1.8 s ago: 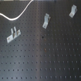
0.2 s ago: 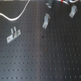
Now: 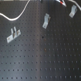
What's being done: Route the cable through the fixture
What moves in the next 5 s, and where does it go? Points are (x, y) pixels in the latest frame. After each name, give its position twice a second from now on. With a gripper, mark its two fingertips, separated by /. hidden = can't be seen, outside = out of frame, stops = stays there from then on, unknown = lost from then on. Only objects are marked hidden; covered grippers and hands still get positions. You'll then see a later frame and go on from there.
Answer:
white cable: (27, 4) (28, 2) (29, 2) (29, 2) (30, 2) (31, 2) (29, 3) (27, 5) (26, 6) stops
robot gripper: outside outside outside outside outside outside outside outside (72, 5)/(73, 4) (75, 6)/(76, 5) (74, 6)/(75, 5)

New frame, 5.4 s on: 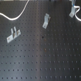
white cable: (26, 6) (26, 6) (26, 5) (26, 5) (26, 5) (26, 5) (26, 5) (26, 5) (25, 6) (25, 7) (23, 11)
robot gripper: (73, 6)/(74, 5) (71, 5)/(72, 4) (72, 6)/(73, 5) (72, 7)/(73, 6) (71, 9)/(72, 8) (70, 11)/(71, 9) (67, 12)/(68, 11) (63, 14)/(64, 12) outside outside outside

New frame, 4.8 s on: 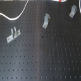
white cable: (25, 7) (21, 15) (21, 14) (24, 9) (27, 5) (29, 2) (30, 1) (28, 1) (28, 1) (27, 1) (26, 1)
robot gripper: outside outside outside outside outside outside outside outside (78, 1)/(77, 1) (75, 3)/(74, 2) (72, 5)/(72, 4)

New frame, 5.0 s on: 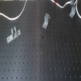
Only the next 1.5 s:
white cable: (26, 1) (25, 2) (24, 4) (24, 4)
robot gripper: (72, 5)/(72, 4) (69, 7)/(68, 6) (65, 9)/(64, 8) (63, 10)/(62, 9)

